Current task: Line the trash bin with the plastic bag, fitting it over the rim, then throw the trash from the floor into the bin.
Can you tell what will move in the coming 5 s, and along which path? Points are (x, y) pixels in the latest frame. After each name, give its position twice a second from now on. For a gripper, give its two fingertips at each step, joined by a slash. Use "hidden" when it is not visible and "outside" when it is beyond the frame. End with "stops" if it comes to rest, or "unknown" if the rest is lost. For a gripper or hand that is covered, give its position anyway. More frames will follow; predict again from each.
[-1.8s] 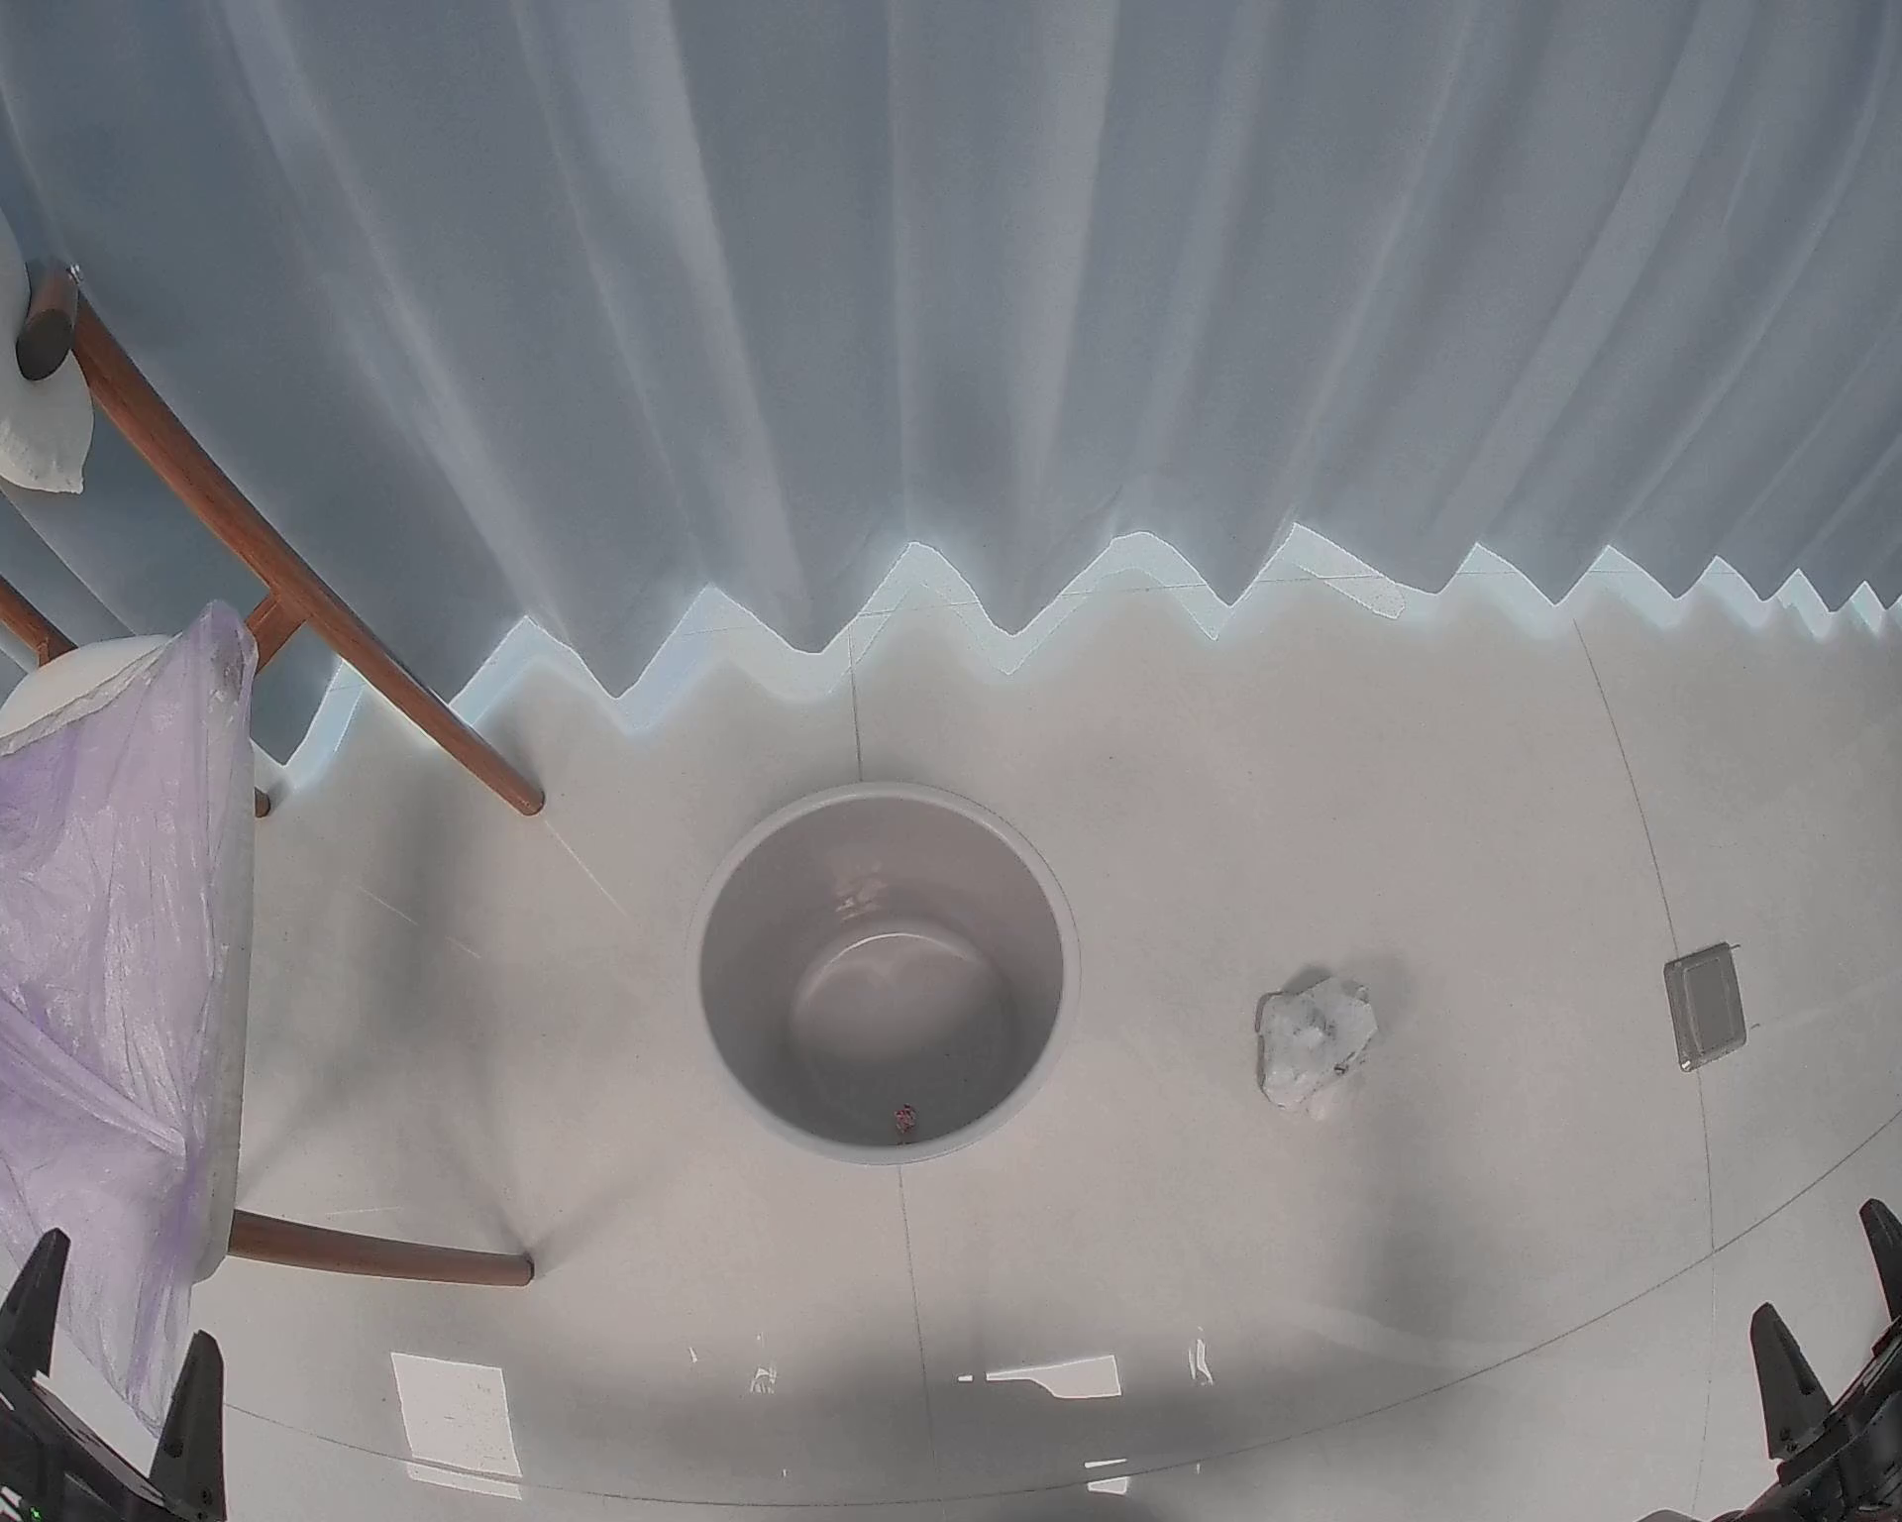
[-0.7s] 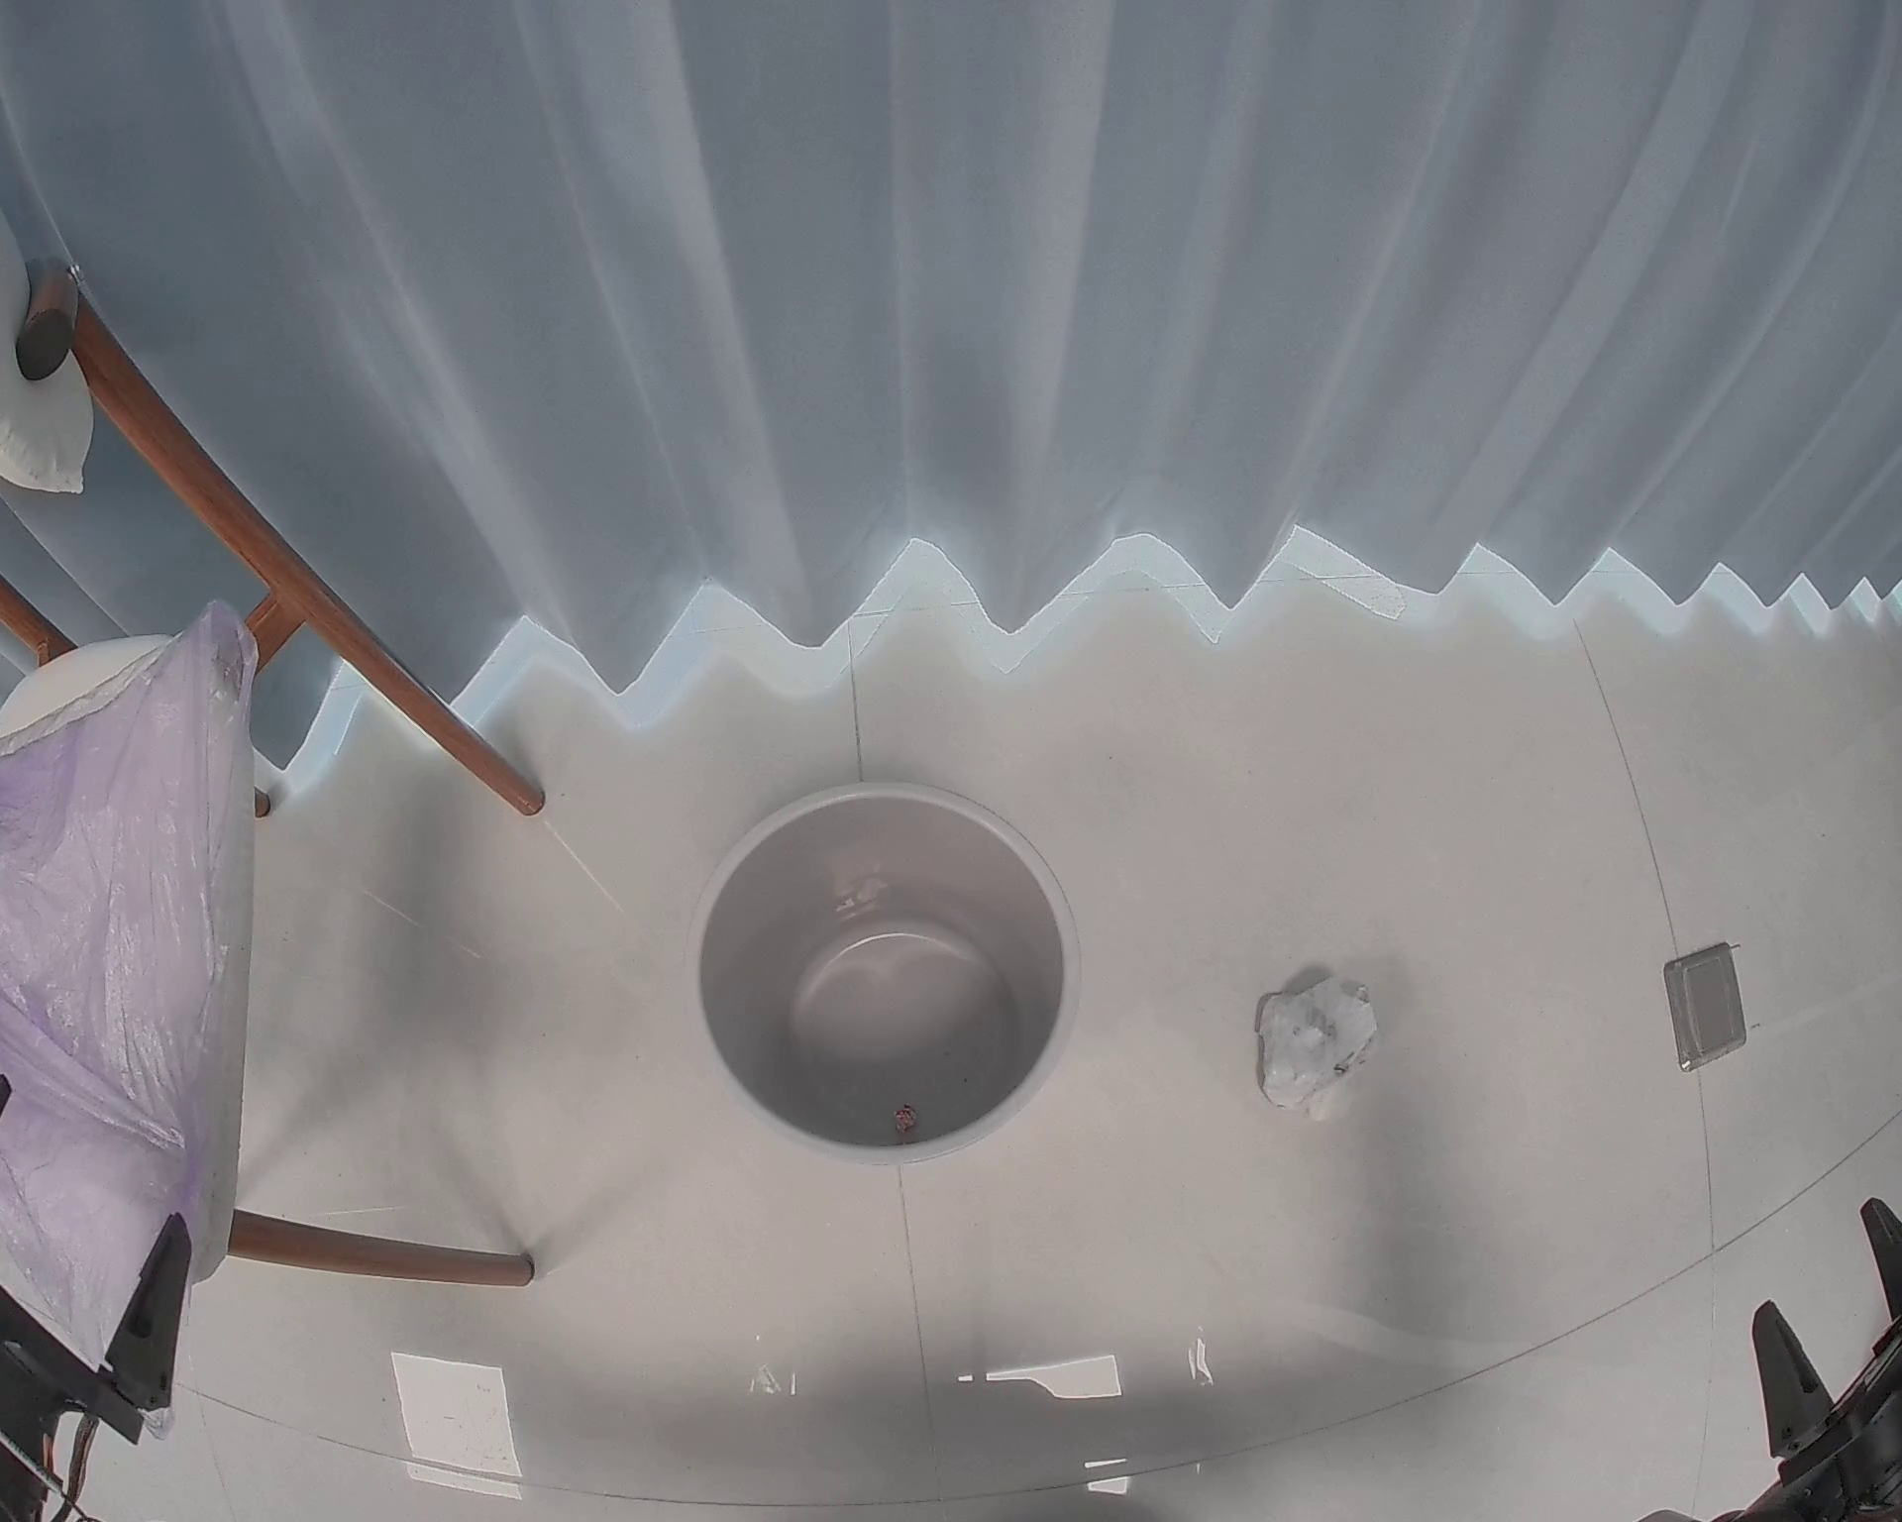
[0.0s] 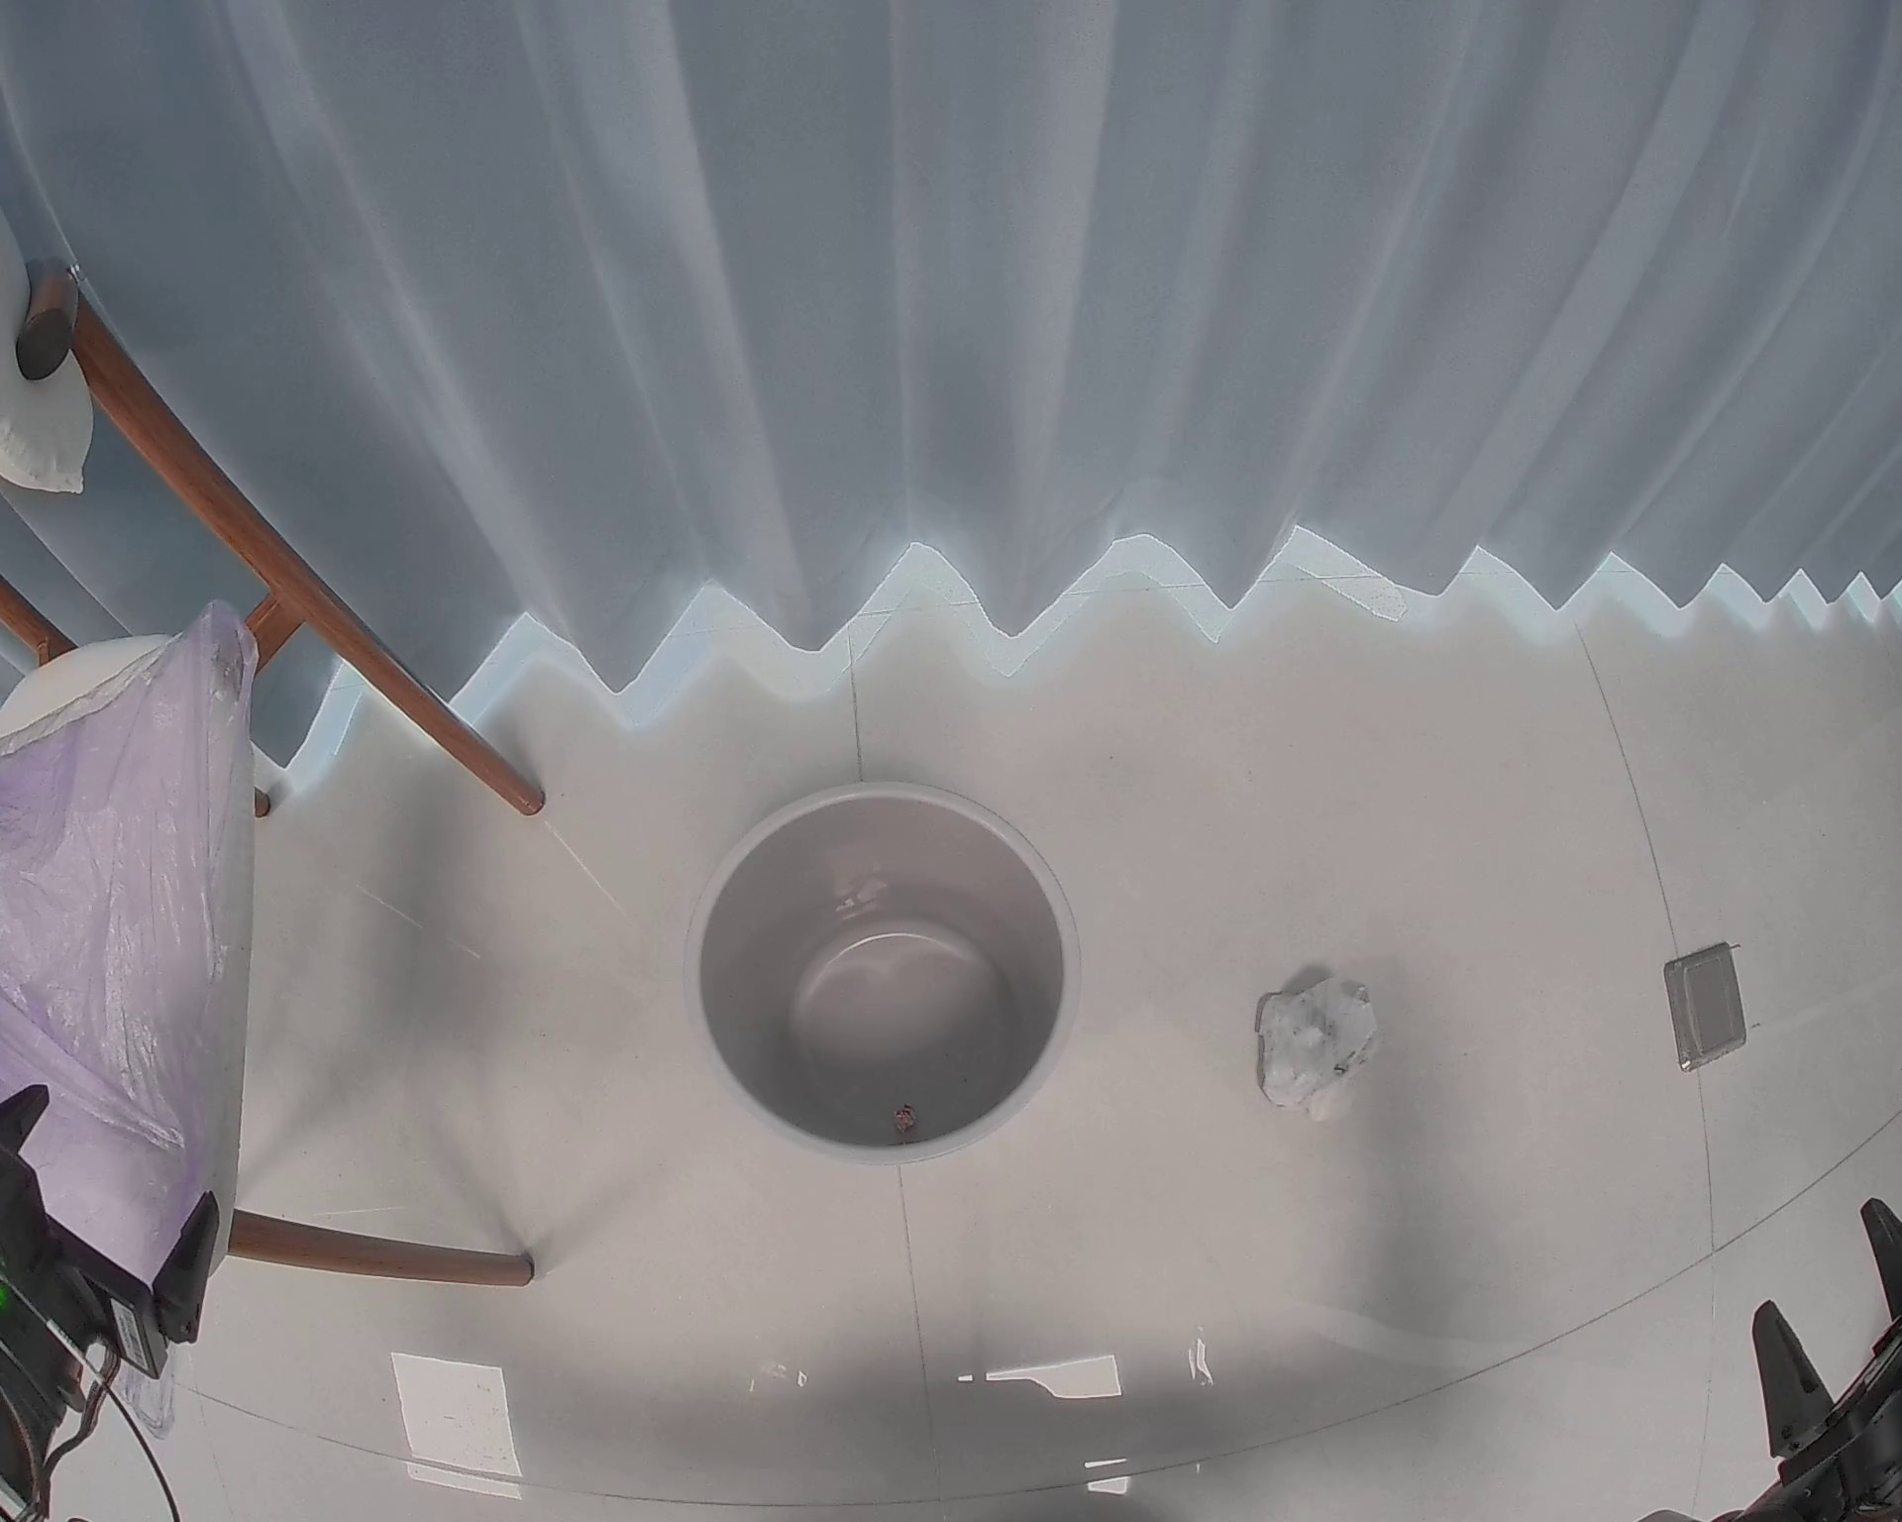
purple plastic bag: (104, 996) (104, 996) (103, 997) (102, 998) (101, 999) (112, 980) (123, 961) (175, 948) (251, 937) (370, 916) (489, 857)
robot's left gripper: (48, 1095)/(207, 1199) (87, 1020)/(238, 1118) (111, 947)/(254, 1043) (101, 958)/(241, 1048) (159, 1003)/(174, 1013) (152, 982)/(160, 986) (174, 969)/(182, 972) (197, 930)/(204, 931) (363, 952)/(370, 958) (458, 898)/(463, 907) (615, 838)/(620, 850)

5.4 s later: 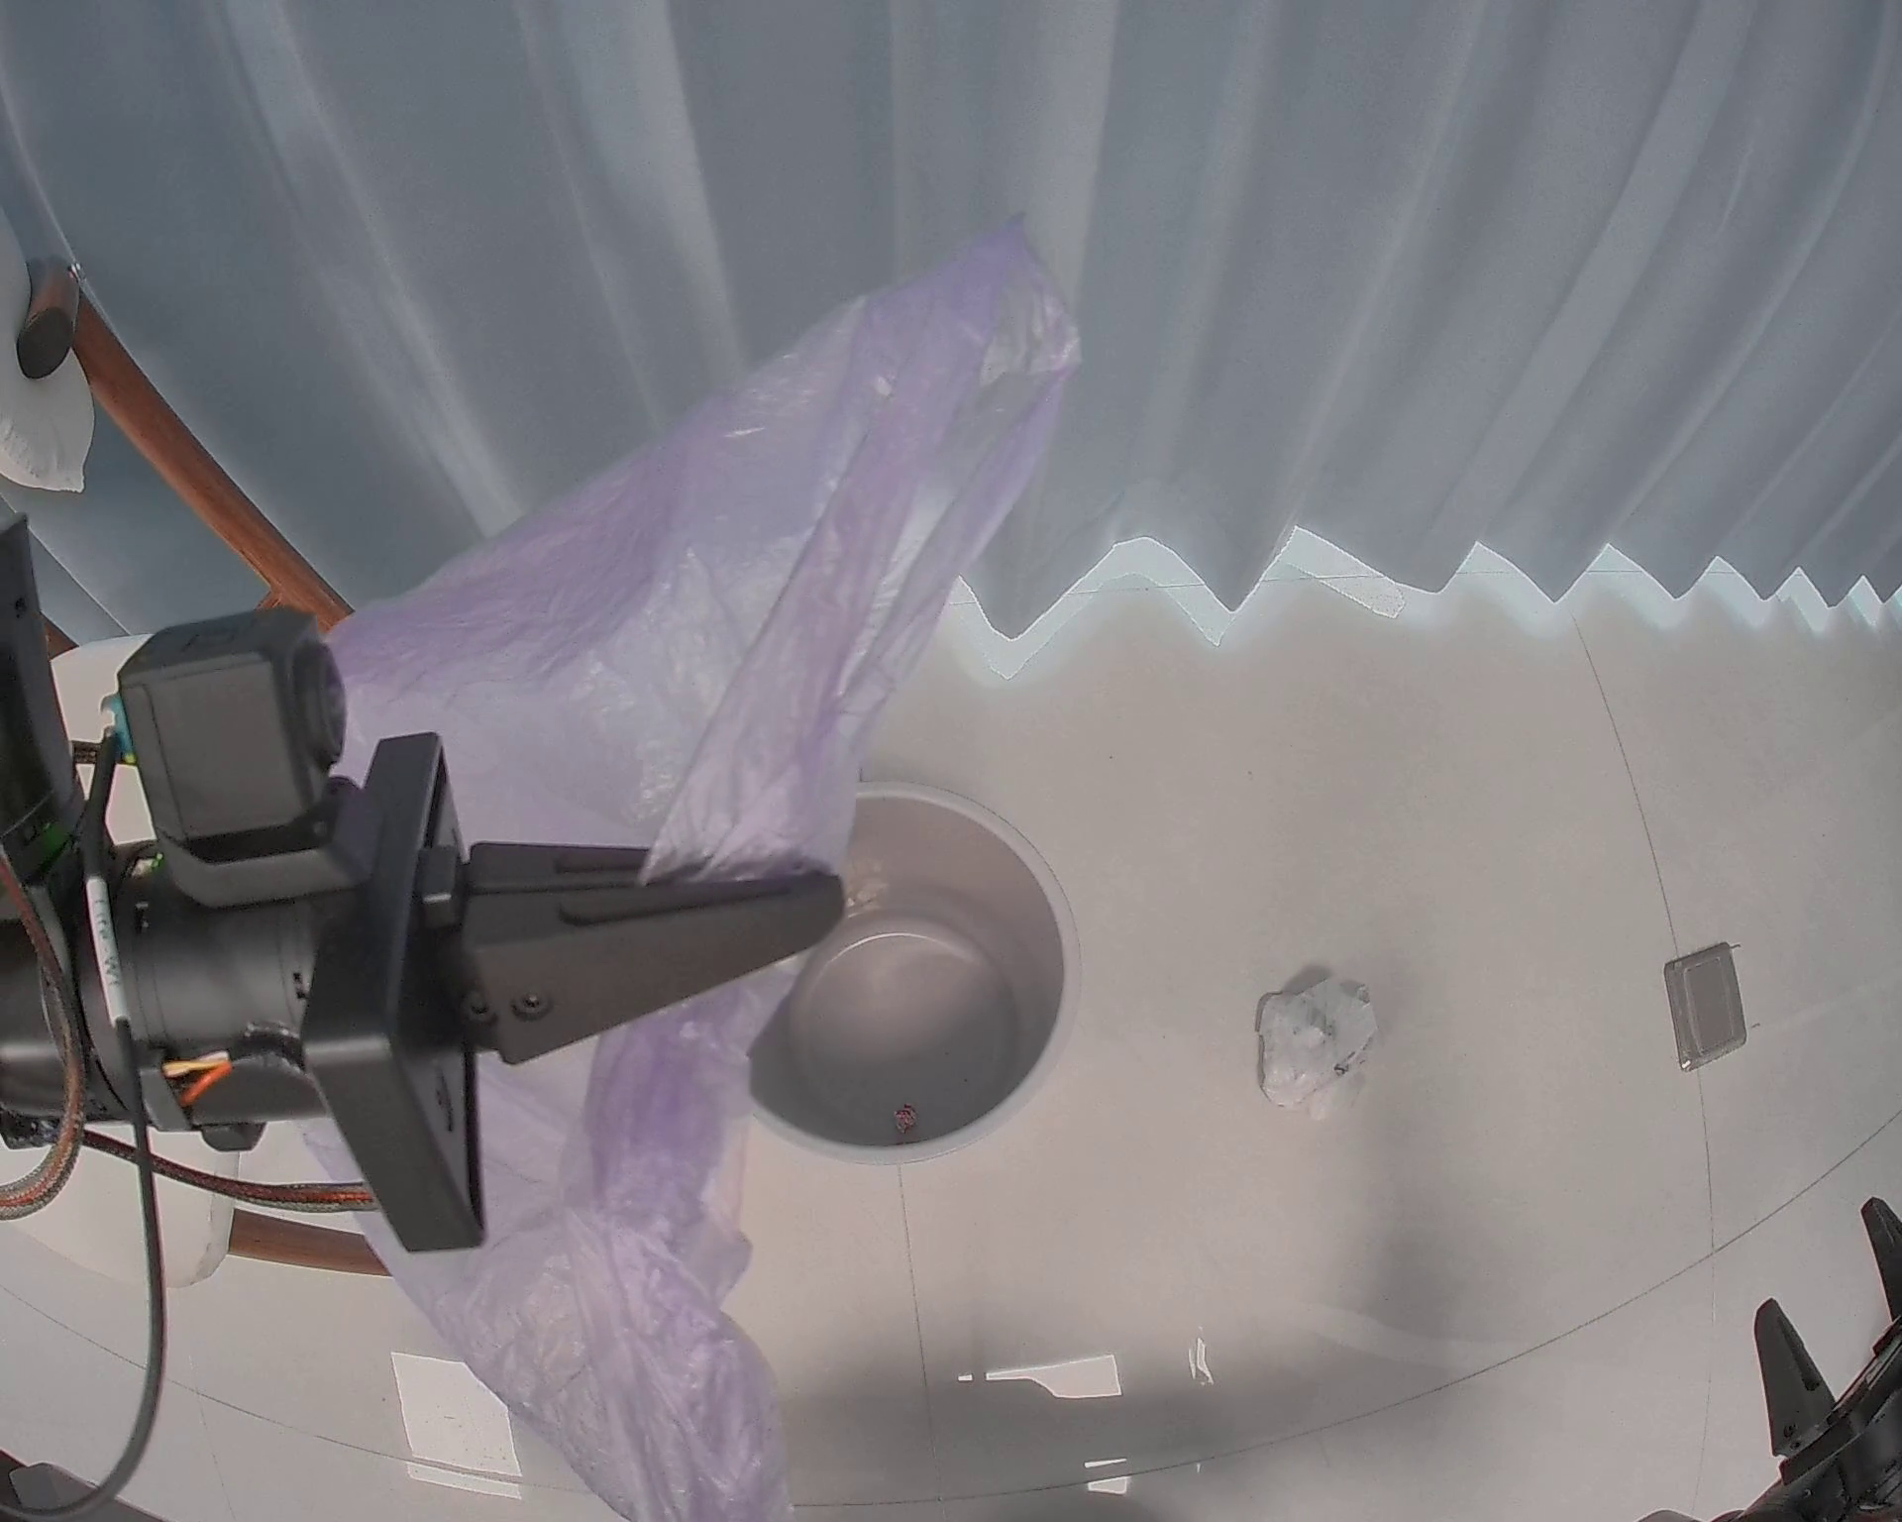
purple plastic bag: (660, 815) (856, 821) (915, 922) (945, 969) (1010, 1046) (1004, 1118) (946, 1036) (887, 955) (911, 926) (910, 954) (912, 982)
robot's left gripper: (818, 880)/(826, 894) (942, 823)/(951, 834) (853, 901)/(860, 911) (920, 1205)/(927, 1219) (985, 1308)/(992, 1323) (836, 1148)/(844, 1160) (661, 940)/(668, 949) (725, 745)/(732, 751) (814, 775)/(822, 779) (821, 788)/(829, 792) (848, 766)/(856, 771)
robot's right gripper: (1761, 1316)/(1859, 1218) (1761, 1316)/(1859, 1218) (1761, 1316)/(1859, 1218) (1761, 1316)/(1859, 1218) (1760, 1317)/(1859, 1218) (1760, 1318)/(1859, 1218) (1756, 1321)/(1857, 1219) (1755, 1323)/(1856, 1220) (1752, 1327)/(1856, 1219) (1795, 1261)/(1879, 1164) (1710, 1099)/(1753, 1026)

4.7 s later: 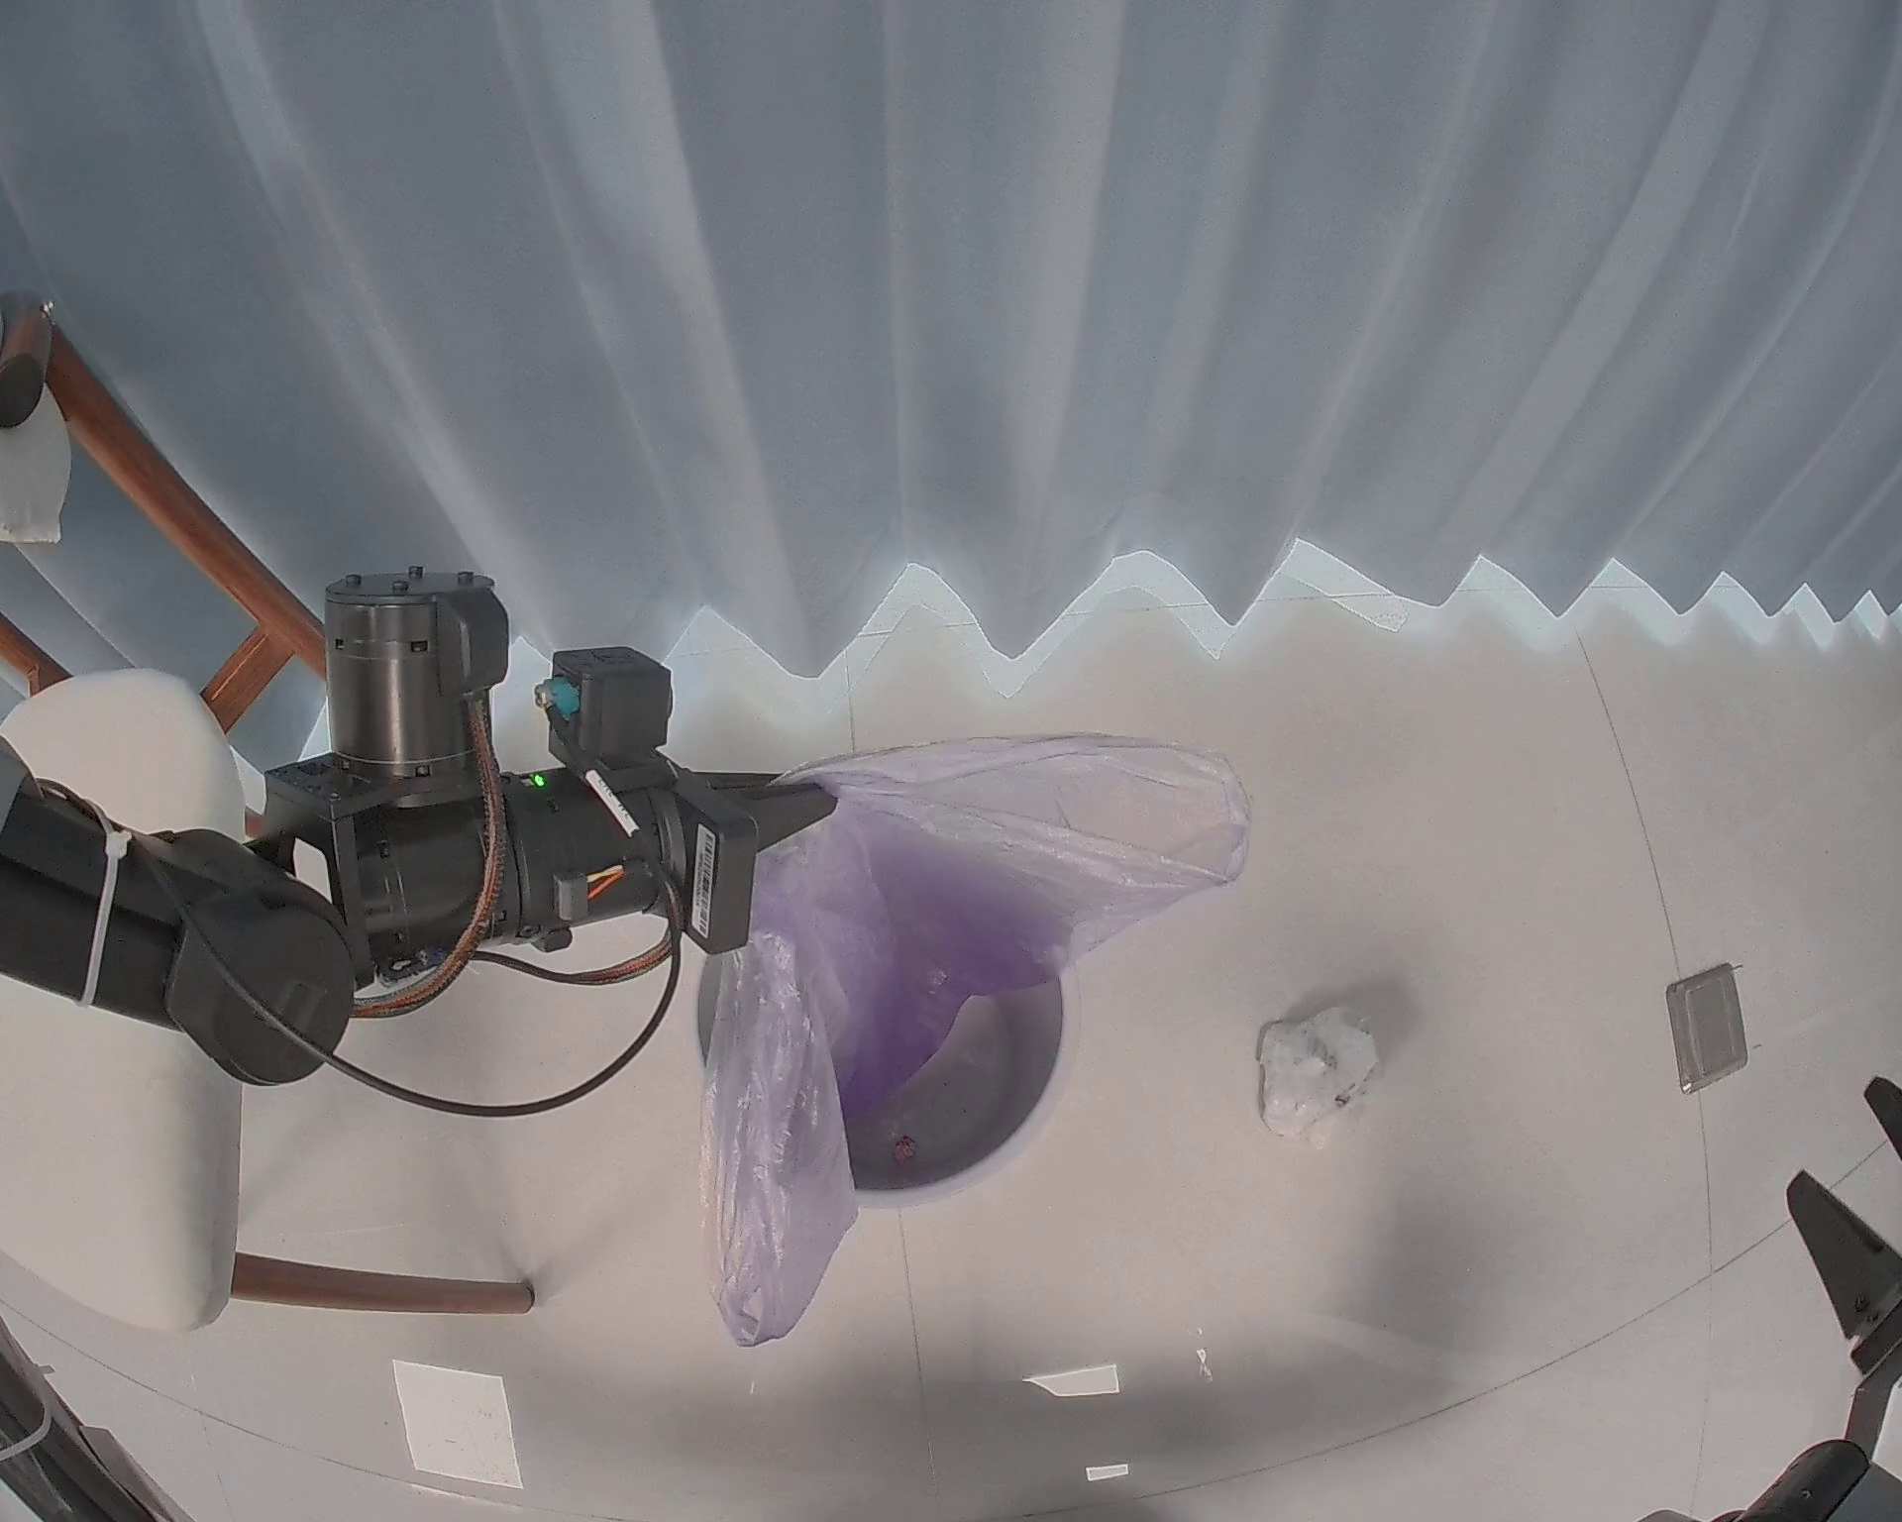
purple plastic bag: (906, 966) (915, 993) (906, 1011) (892, 1023) (892, 1017) (886, 1011) (892, 1023) (906, 1026) (905, 1035) (912, 1035) (921, 1037)
robot's left gripper: (822, 789)/(830, 794) (863, 809)/(871, 815) (842, 814)/(851, 819) (822, 832)/(831, 837) (818, 827)/(827, 832) (820, 819)/(828, 824) (820, 849)/(828, 855) (708, 809)/(868, 915) (528, 1000)/(672, 1107) (494, 1036)/(636, 1145) (483, 1096)/(623, 1220)
robot's right gripper: (1793, 1196)/(1864, 1104) (1623, 1037)/(1665, 998) (1330, 1041)/(1455, 1012) (1185, 910)/(1332, 910) (1166, 843)/(1313, 856) (1161, 865)/(1293, 875) (1224, 870)/(1232, 871) (1236, 851)/(1244, 853) (1259, 837)/(1267, 839) stops

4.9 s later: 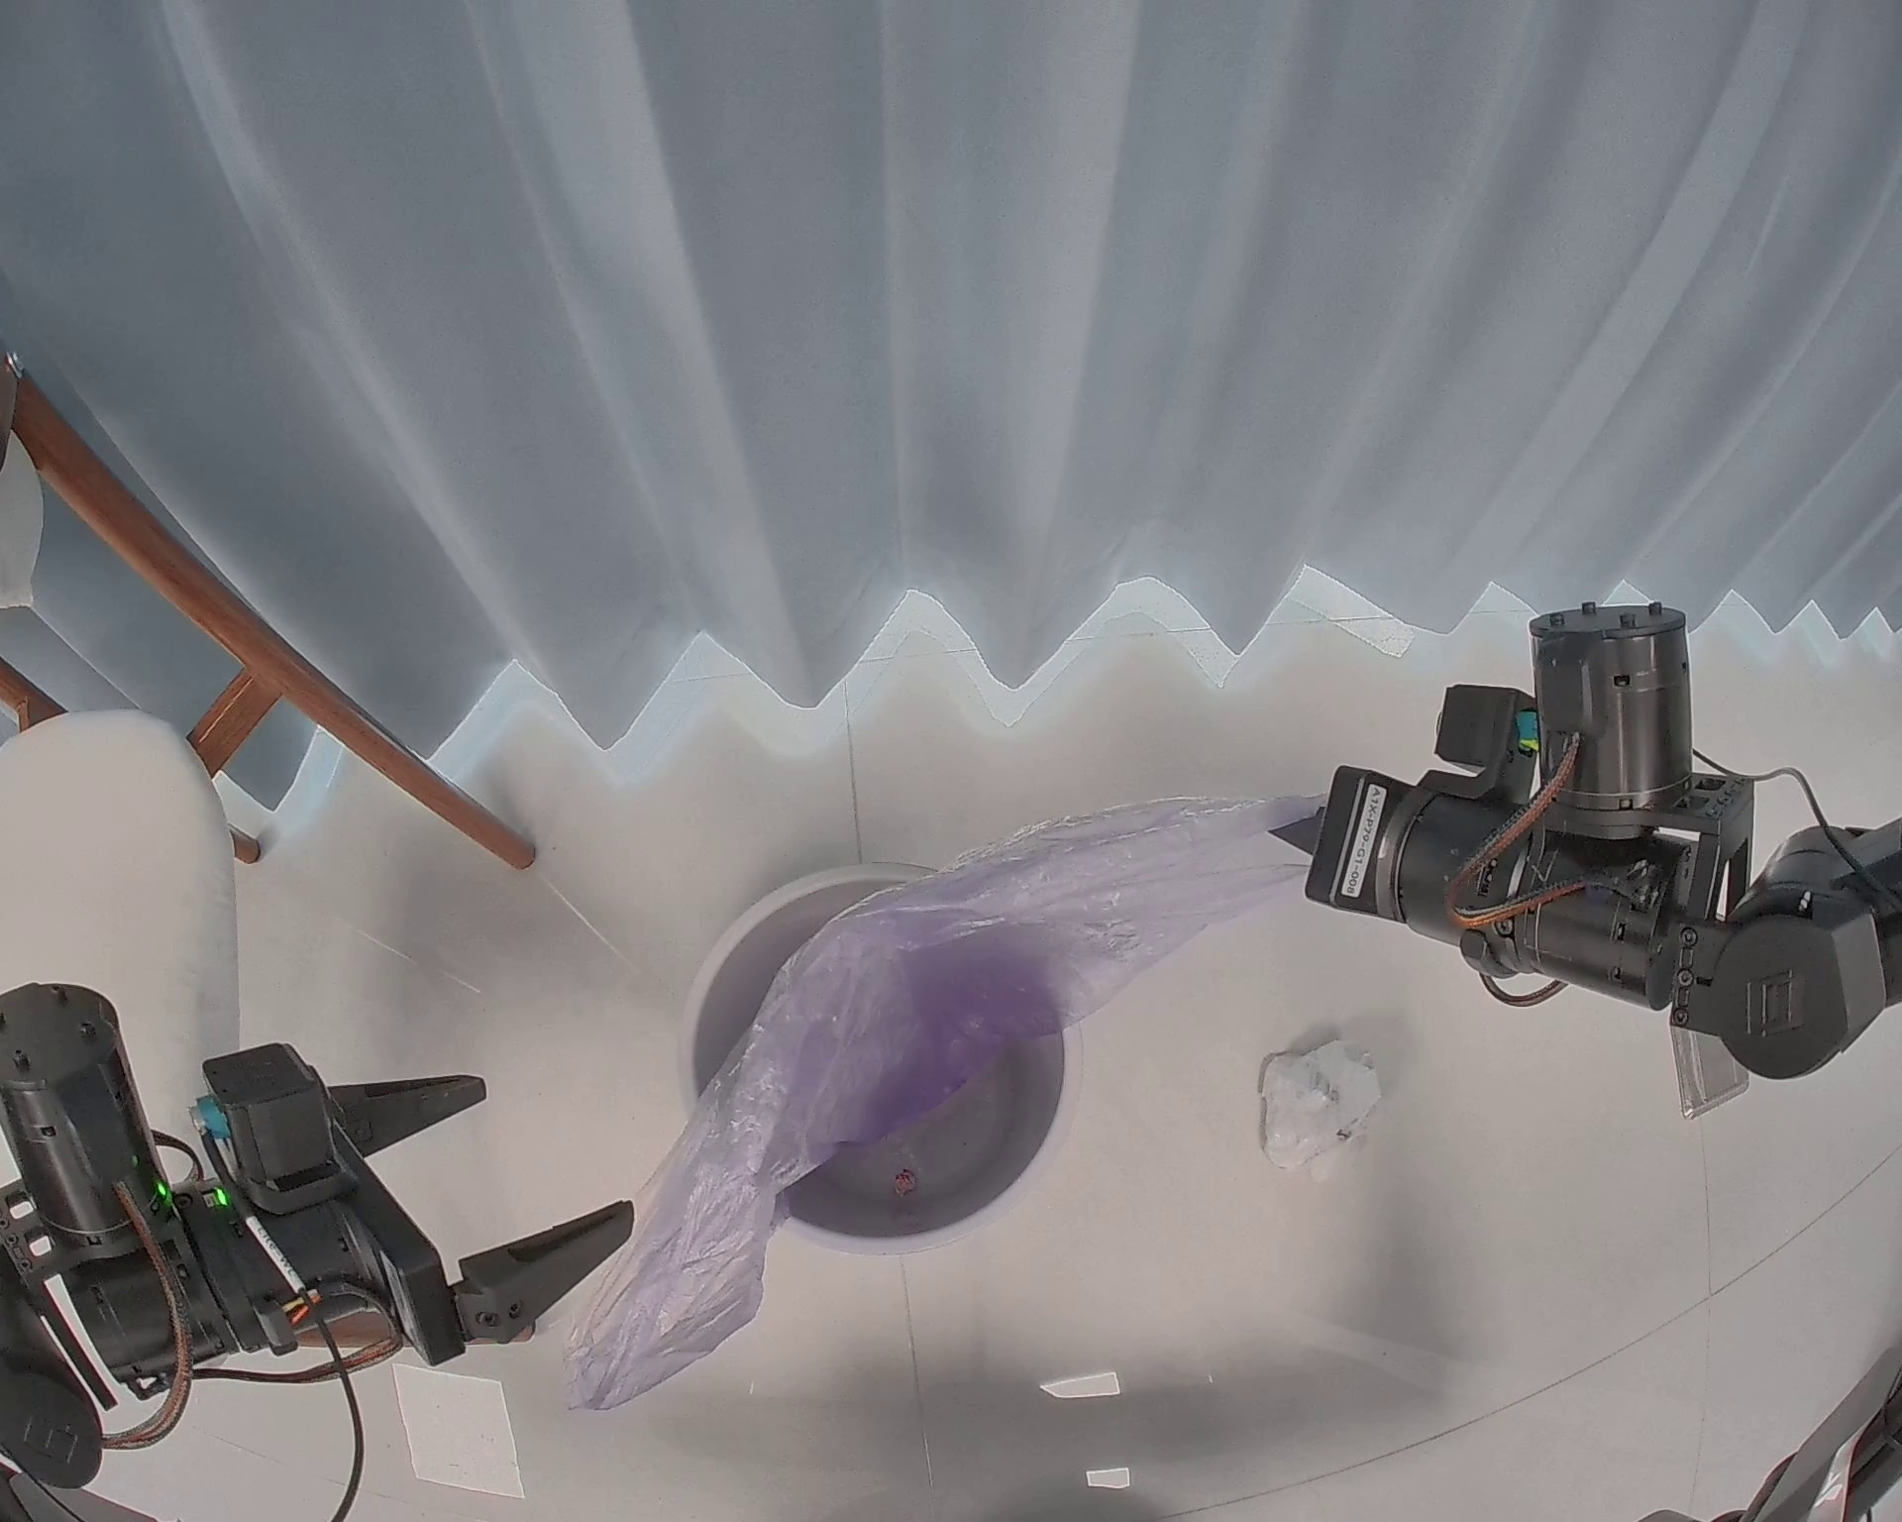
purple plastic bag: (921, 1037) (921, 1037) (928, 1042) (934, 1046) (942, 1049) (955, 1066) (967, 1077) (972, 1067) (971, 1062) (955, 1008) (926, 904)
robot's left gripper: (483, 1089)/(623, 1212) (495, 1106)/(635, 1226) (518, 1125)/(657, 1243) (555, 1115)/(695, 1237) (586, 1135)/(725, 1262) (641, 1179)/(776, 1309) (607, 1172)/(744, 1284) (595, 1181)/(723, 1277) (665, 1164)/(673, 1169) (703, 900)/(711, 901) (715, 753)/(722, 751)
robot's right gripper: (1273, 833)/(1281, 835) (1272, 827)/(1280, 829) (1272, 817)/(1280, 819) (1274, 807)/(1281, 809) (1275, 799)/(1283, 801) (1284, 779)/(1292, 781) (1288, 748)/(1296, 752) (1314, 738)/(1322, 742) (1288, 750)/(1295, 753) (1246, 673)/(1254, 676) (1184, 602)/(1192, 605)

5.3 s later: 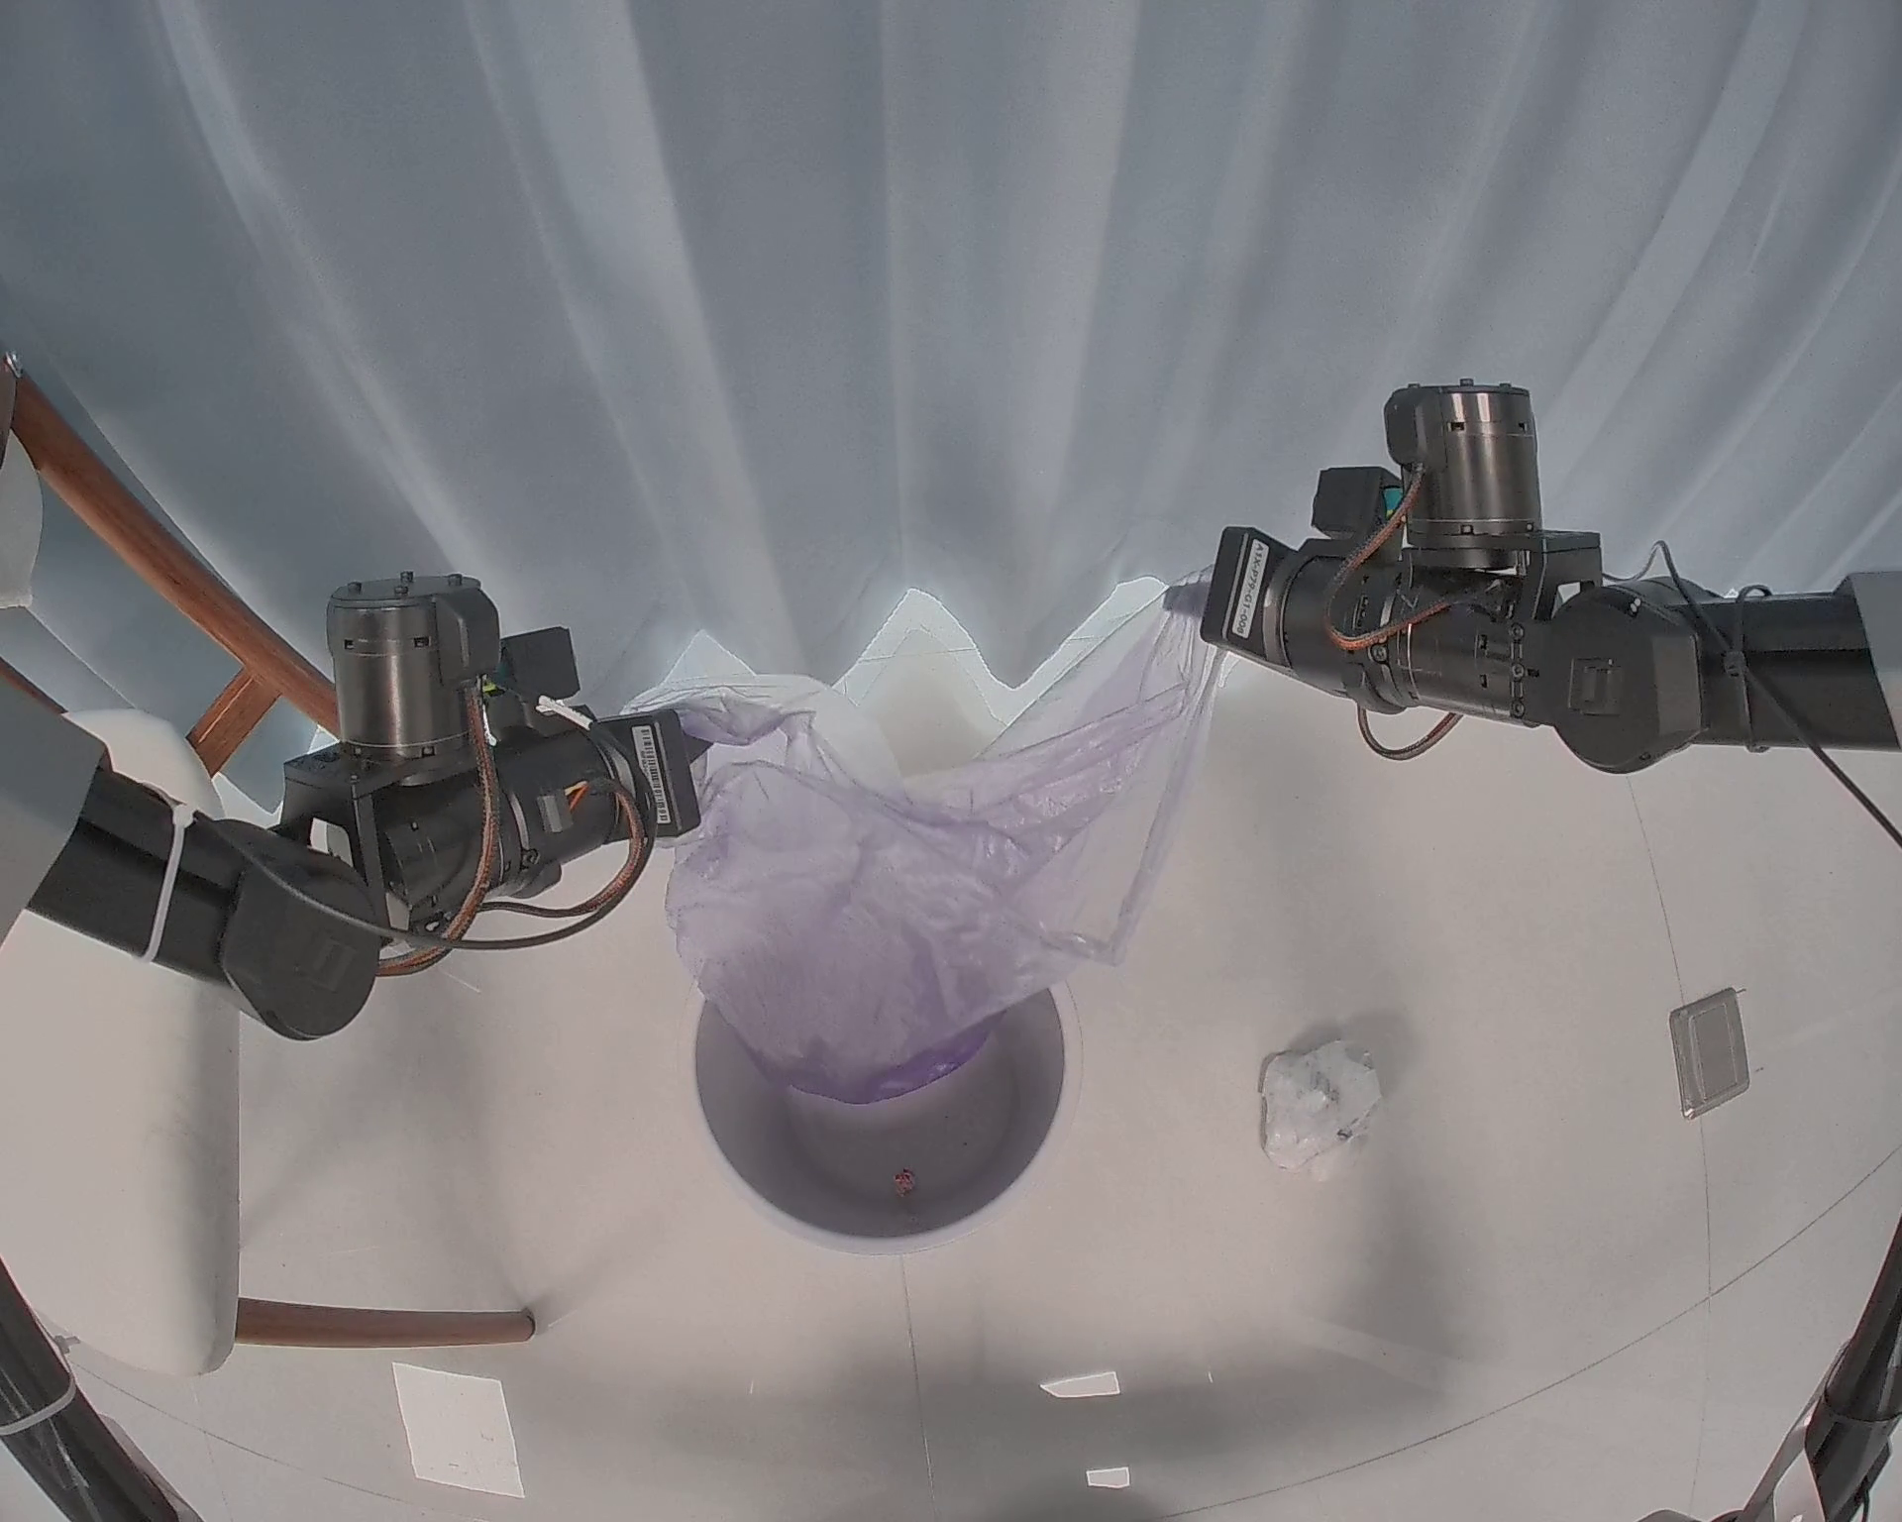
purple plastic bag: (906, 874) (886, 875) (884, 889) (883, 910) (883, 939) (876, 955) (869, 967) (862, 977) (857, 986) (854, 996) (858, 1004)
robot's left gripper: (697, 734)/(704, 734) (674, 797)/(681, 796) (655, 844)/(661, 844) (646, 902)/(652, 902) (658, 975)/(664, 975) (650, 1007)/(656, 1007) (653, 1033)/(659, 1033) (656, 1038)/(662, 1038) (667, 1053)/(673, 1053) (665, 1063)/(671, 1064) (659, 1085)/(665, 1086)
robot's right gripper: (1170, 613)/(1177, 616) (1185, 682)/(1192, 684) (1193, 716)/(1199, 718) (1182, 770)/(1188, 772) (1172, 824)/(1179, 826) (1160, 883)/(1167, 884) (1164, 890)/(1174, 891) (1106, 800)/(1212, 888) (923, 751)/(1056, 863) (874, 809)/(1004, 900) (958, 909)/(966, 914)

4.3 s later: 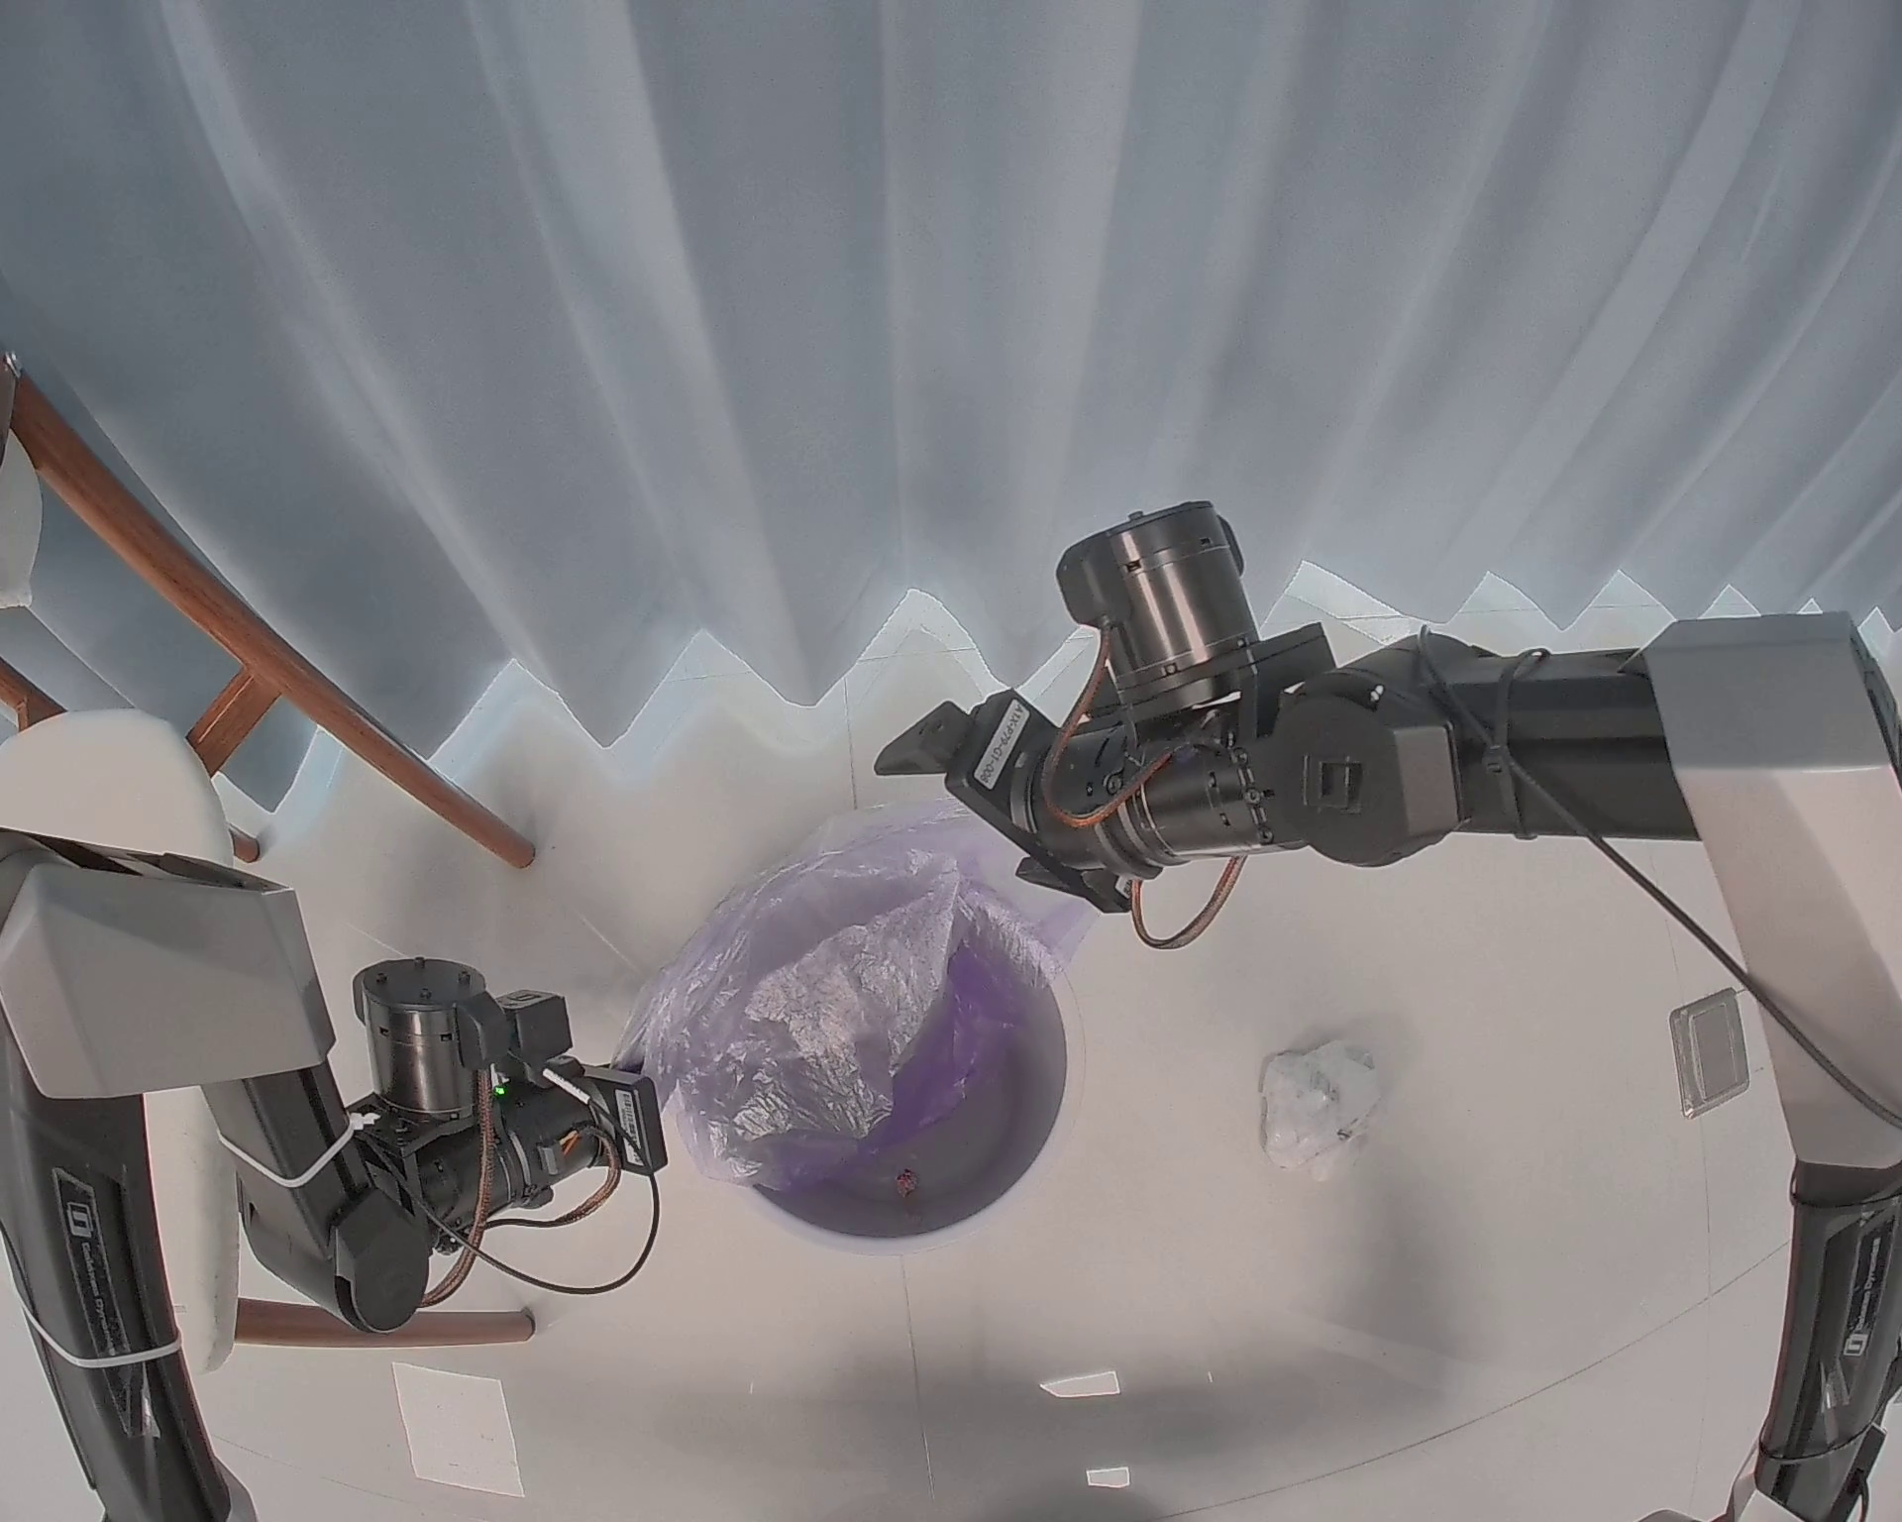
purple plastic bag: (853, 993) (856, 1001) (860, 1009) (873, 1018) (896, 1043) (908, 1070) (905, 1066) (895, 1055) stops
robot's left gripper: (667, 1062)/(673, 1063) (663, 1073)/(670, 1075) (641, 1120)/(647, 1121) (628, 1190)/(634, 1192) (672, 1227)/(678, 1229) (711, 1262)/(717, 1266) (721, 1237)/(727, 1240) (700, 1200)/(706, 1203) (694, 1194)/(700, 1197) (692, 1184)/(698, 1187) (681, 1174)/(687, 1176)
robot's right gripper: (886, 780)/(1022, 881) (933, 879)/(945, 886) (1025, 1017)/(1034, 1020) (1079, 1105)/(1088, 1108) (1111, 1168)/(1119, 1170) (1171, 1228)/(1180, 1228) (1149, 1207)/(1157, 1207) (1128, 1152)/(1136, 1152) (1085, 1167)/(1225, 1168) (1093, 1063)/(1240, 1027) (1092, 954)/(1116, 950)

